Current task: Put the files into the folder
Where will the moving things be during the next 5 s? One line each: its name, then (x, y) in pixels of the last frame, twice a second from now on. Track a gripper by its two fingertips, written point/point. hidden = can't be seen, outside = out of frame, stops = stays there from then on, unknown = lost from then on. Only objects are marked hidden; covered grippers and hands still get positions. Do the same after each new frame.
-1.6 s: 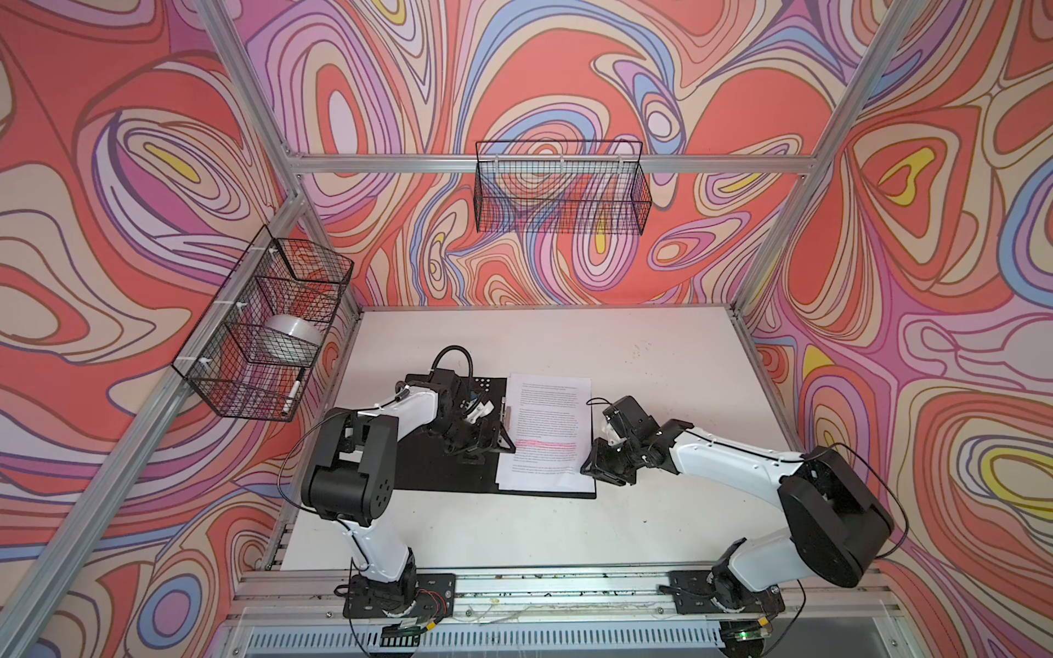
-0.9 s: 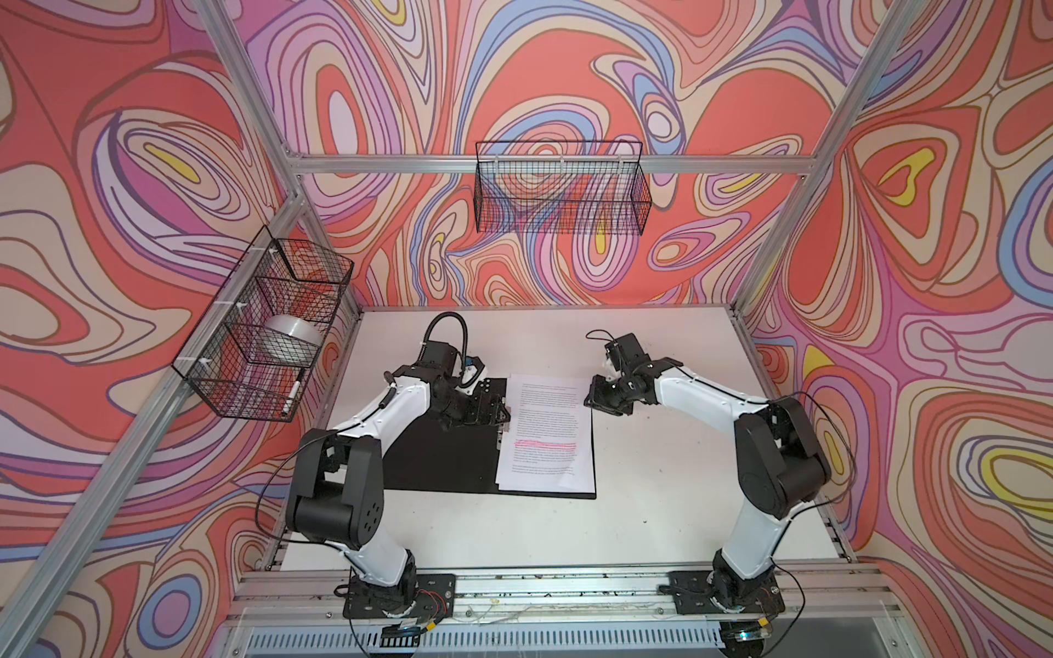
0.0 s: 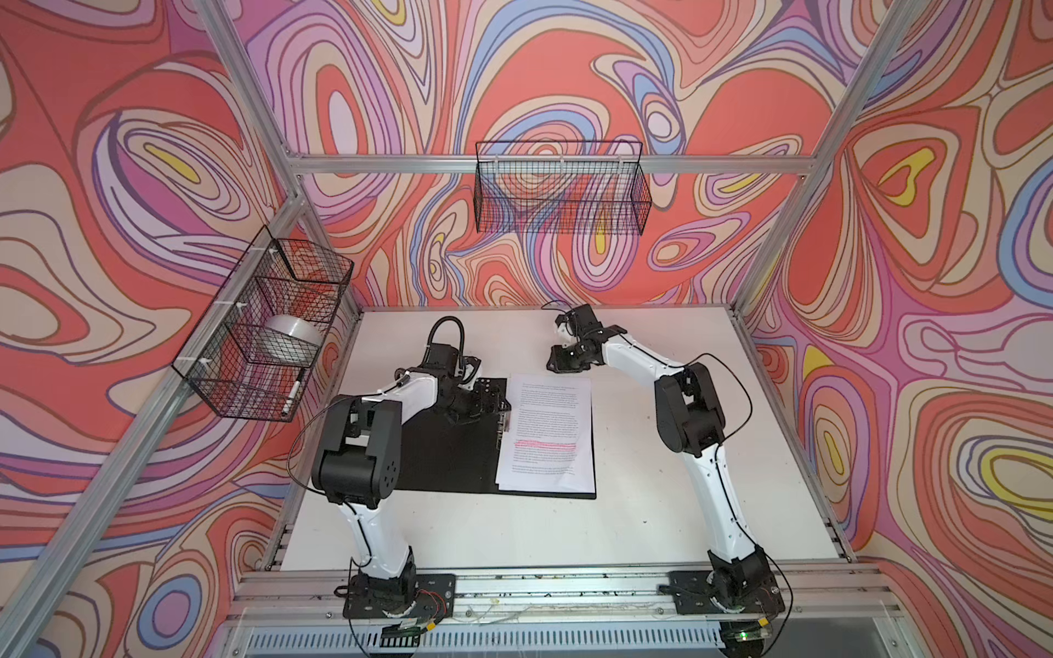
robot's right gripper: (547, 367)/(556, 367) (540, 376)/(548, 376) (538, 378)/(544, 378) (531, 370)/(539, 371) (528, 376)/(534, 377) (528, 376)/(535, 377) (557, 370)/(564, 371) (550, 450)/(556, 450) (563, 477)/(568, 477) (566, 482)/(571, 482) (568, 486)/(573, 486)

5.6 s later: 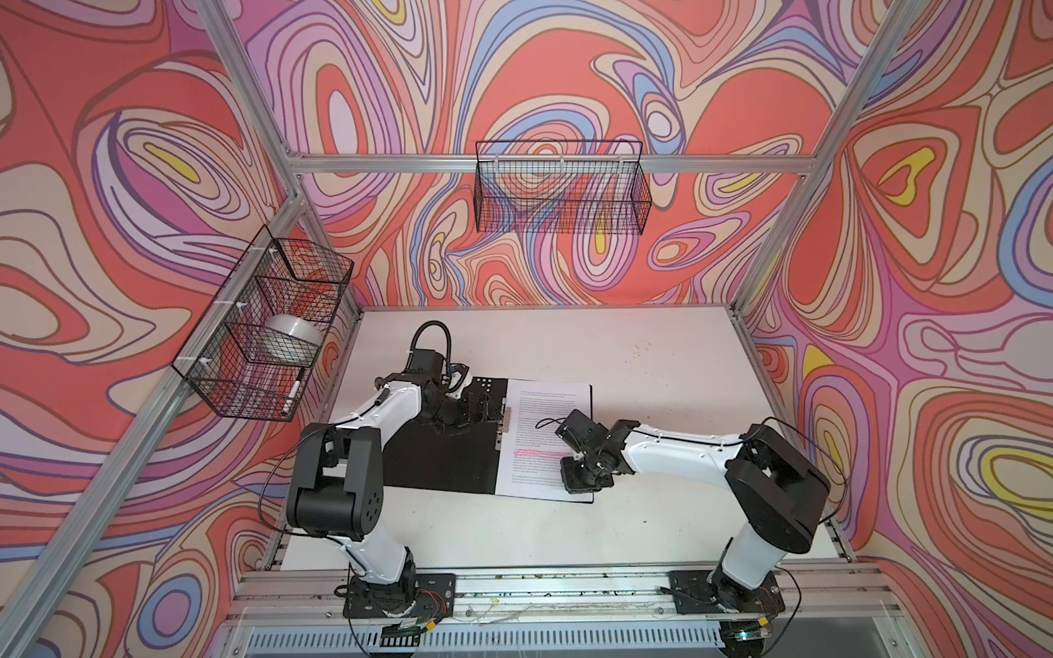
robot's left gripper: (469, 429)/(499, 418) (469, 429)/(499, 418) (470, 427)/(500, 417) (471, 428)/(501, 416) (504, 428)/(528, 416) (516, 452)/(536, 442) (524, 460)/(530, 459) (523, 468)/(524, 468) stops
robot's right gripper: (569, 487)/(574, 487) (561, 470)/(567, 470) (559, 474)/(564, 474) (564, 485)/(569, 485) (561, 484)/(565, 484) (558, 485)/(562, 485) (558, 485)/(562, 485) (557, 485)/(562, 485) (562, 477)/(567, 478) (569, 468)/(574, 469) (572, 446)/(577, 446)

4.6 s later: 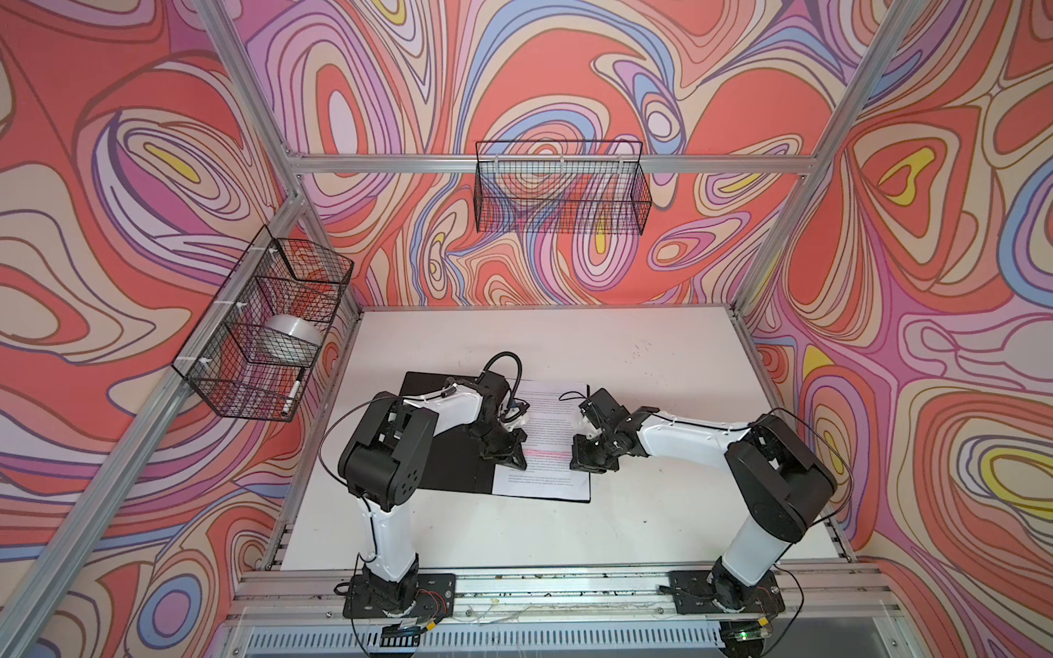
black clip folder: (490, 434) (490, 434) (490, 434) (490, 434) (490, 434) (490, 434) (490, 434) (490, 434) (490, 434) (493, 434) (517, 431)
printed sheets with pink highlight: (543, 439) (543, 439) (543, 439) (543, 439) (541, 439) (541, 439) (541, 439) (541, 439) (541, 439) (544, 438) (571, 431)
robot's left gripper: (523, 468)/(524, 468) (523, 468)/(524, 468) (523, 468)/(524, 468) (523, 468)/(524, 468) (522, 468)/(523, 468) (524, 459)/(525, 459) (520, 435)/(530, 436) (469, 437)/(492, 426) (483, 440)/(503, 426) (495, 438)/(512, 421) (521, 436)/(538, 418)
robot's right gripper: (571, 467)/(575, 467) (572, 444)/(576, 445) (563, 479)/(567, 480) (556, 487)/(560, 488) (554, 487)/(557, 488) (551, 447)/(555, 448) (556, 425)/(560, 425) (575, 433)/(579, 435) (581, 435)/(585, 437) (587, 438)/(592, 440) (597, 433)/(601, 435)

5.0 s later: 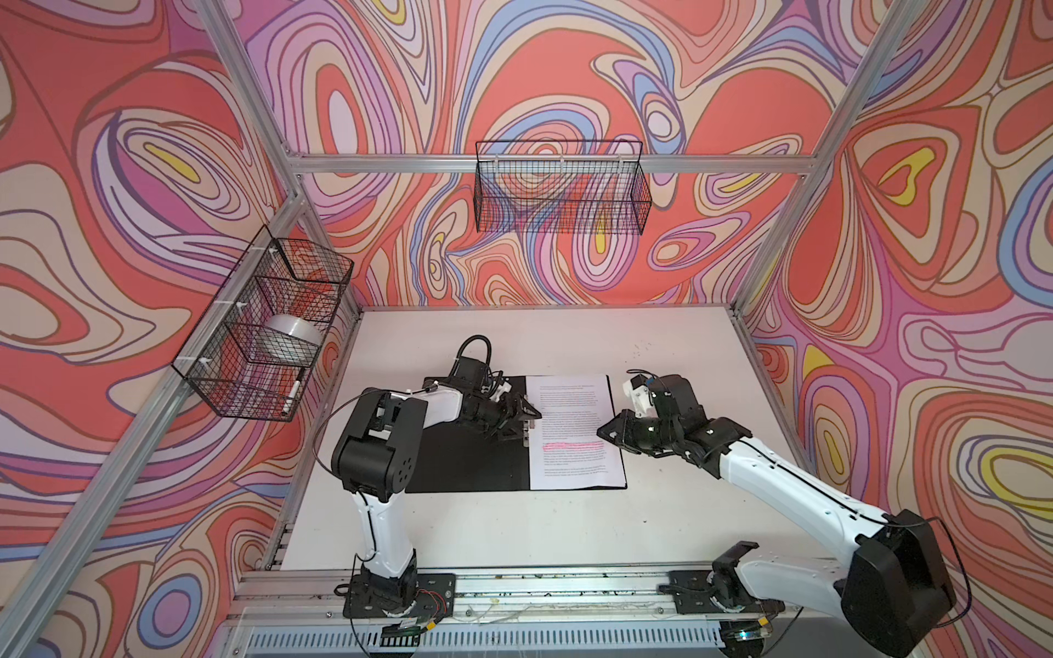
robot's left gripper: (523, 436)/(540, 418) (528, 431)/(547, 414) (520, 381)/(541, 374) (525, 393)/(544, 385) (531, 397)/(549, 386) (537, 392)/(553, 380) (542, 397)/(557, 384) (546, 391)/(562, 381) (471, 411)/(496, 411) (455, 431)/(479, 437) (449, 430)/(475, 439)
robot's right gripper: (598, 432)/(602, 434) (607, 426)/(611, 429) (611, 424)/(615, 426) (612, 426)/(617, 428) (612, 426)/(617, 428) (613, 426)/(617, 428) (613, 426)/(617, 428) (614, 423)/(619, 425) (579, 398)/(584, 398) (538, 408)/(543, 407) (536, 405)/(541, 404)

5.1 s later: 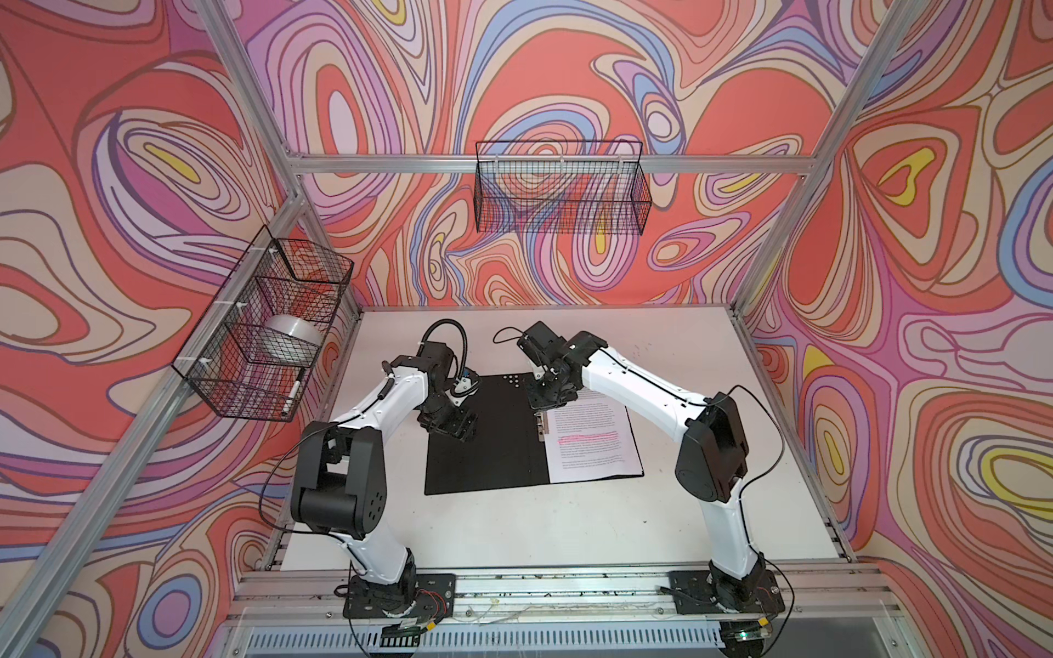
robot's right gripper: (536, 405)/(541, 404) (533, 405)/(538, 404) (533, 412)/(537, 410) (533, 410)/(537, 408) (535, 412)/(539, 411) (535, 414)/(539, 412) (534, 417)/(538, 415) (536, 418)/(540, 417) (539, 424)/(543, 423) (543, 432)/(547, 430) (544, 433)/(548, 432)

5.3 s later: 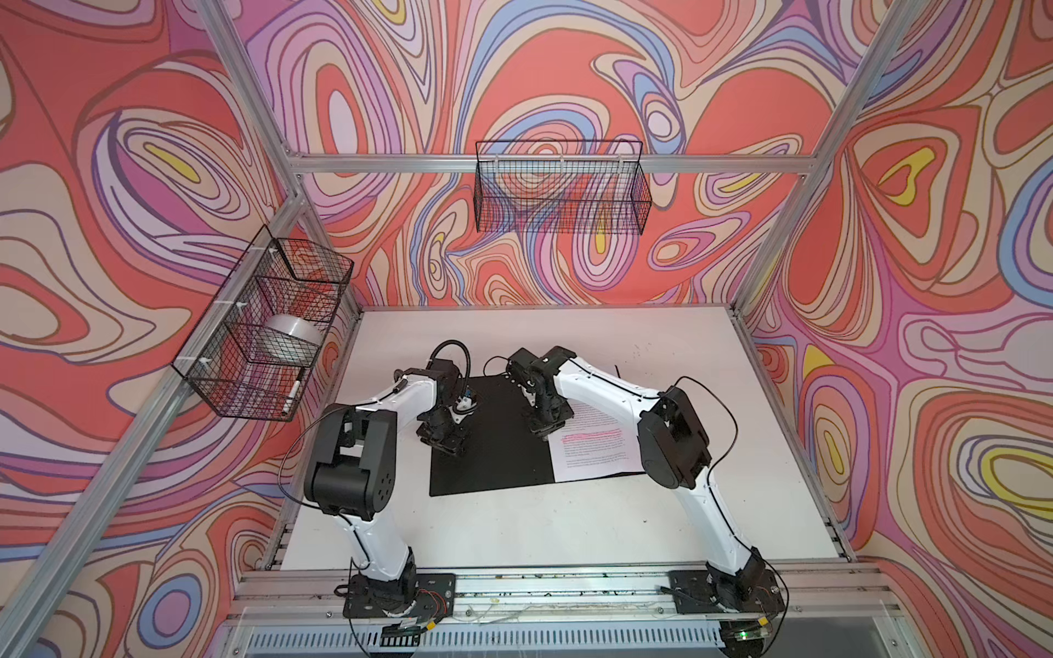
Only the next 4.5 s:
robot's left gripper: (444, 448)/(462, 456) (440, 446)/(458, 454) (439, 445)/(457, 454) (439, 445)/(457, 454) (440, 445)/(457, 454) (440, 445)/(457, 454) (440, 445)/(457, 453) (433, 412)/(465, 424) (424, 439)/(457, 438) (428, 437)/(459, 434)
robot's right gripper: (544, 434)/(548, 433) (545, 436)/(549, 435) (546, 437)/(550, 436) (548, 438)/(551, 437) (548, 439)/(551, 438) (548, 440)/(550, 439) (546, 438)/(551, 436) (547, 403)/(559, 402) (621, 414)/(634, 418) (643, 409)/(656, 416)

